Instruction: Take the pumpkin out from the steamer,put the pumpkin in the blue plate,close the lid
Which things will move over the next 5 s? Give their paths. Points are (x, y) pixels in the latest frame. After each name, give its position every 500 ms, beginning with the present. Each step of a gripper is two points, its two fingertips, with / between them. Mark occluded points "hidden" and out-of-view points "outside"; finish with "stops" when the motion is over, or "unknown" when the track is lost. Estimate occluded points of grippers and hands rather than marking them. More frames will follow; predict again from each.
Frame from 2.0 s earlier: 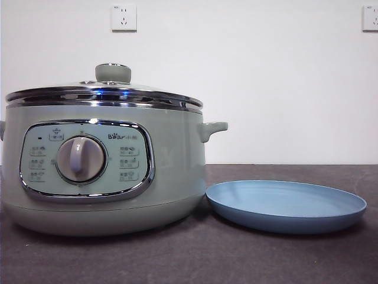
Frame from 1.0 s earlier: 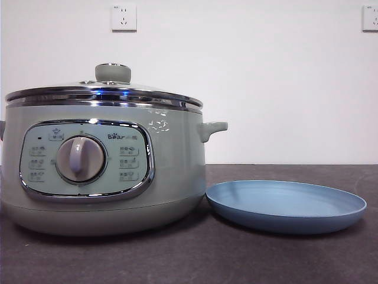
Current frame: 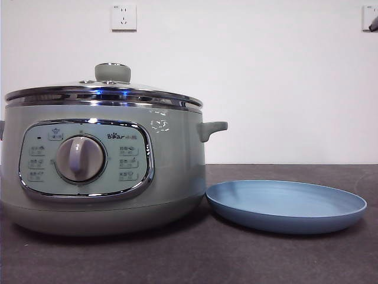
glass steamer lid with knob: (104, 88) (104, 88) (104, 88) (104, 88) (102, 86) (97, 82) hidden hidden hidden hidden hidden
small orange pumpkin: hidden hidden hidden hidden hidden hidden hidden hidden hidden (176, 37) (265, 29)
left gripper: outside (64, 25)/(92, 11) (98, 65)/(139, 48) (103, 85)/(140, 79) (103, 79)/(131, 77) (98, 69)/(126, 68) outside outside outside outside outside
right gripper: (369, 27)/(371, 31) (371, 29)/(373, 32) (371, 29)/(373, 33) (371, 29)/(373, 33) (362, 20)/(368, 30) (307, 0)/(329, 19) (203, 5)/(245, 18) (111, 56)/(164, 78) (98, 146)/(150, 151) (138, 69)/(185, 73) (236, 37)/(290, 37)

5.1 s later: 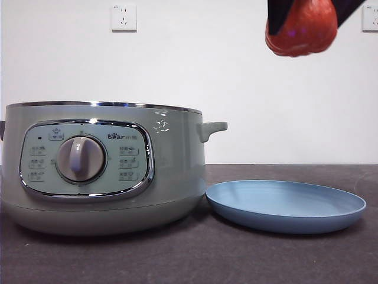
glass steamer lid with knob: hidden hidden (55, 3) (60, 15) (70, 32) (99, 76) (106, 89) stops
small orange pumpkin: (301, 25) (287, 128) (289, 177) (291, 190) stops
left gripper: outside outside outside outside (62, 17)/(90, 12) (100, 64)/(128, 62) (107, 83)/(135, 82) (105, 83)/(134, 82) (106, 82)/(135, 83) outside outside
right gripper: (272, 34)/(328, 32) (254, 139)/(308, 135) (258, 189)/(310, 182) (263, 164)/(316, 162) (266, 103)/(322, 112) (279, 36)/(334, 54) (279, 34)/(335, 52) (280, 34)/(335, 52) (280, 34)/(335, 52) (288, 20)/(336, 37) (301, 1)/(338, 13)

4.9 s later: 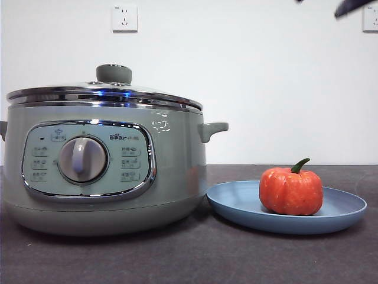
left gripper: outside (17, 5)/(29, 0) (12, 18)/(12, 0) outside outside outside outside outside outside outside outside
right gripper: (298, 1)/(337, 16) (313, 0)/(344, 4) (313, 0)/(340, 11) (313, 0)/(341, 11) (313, 0)/(341, 11) (313, 0)/(341, 11) (313, 0)/(341, 11) (314, 0)/(341, 12) (314, 0)/(341, 12) outside outside

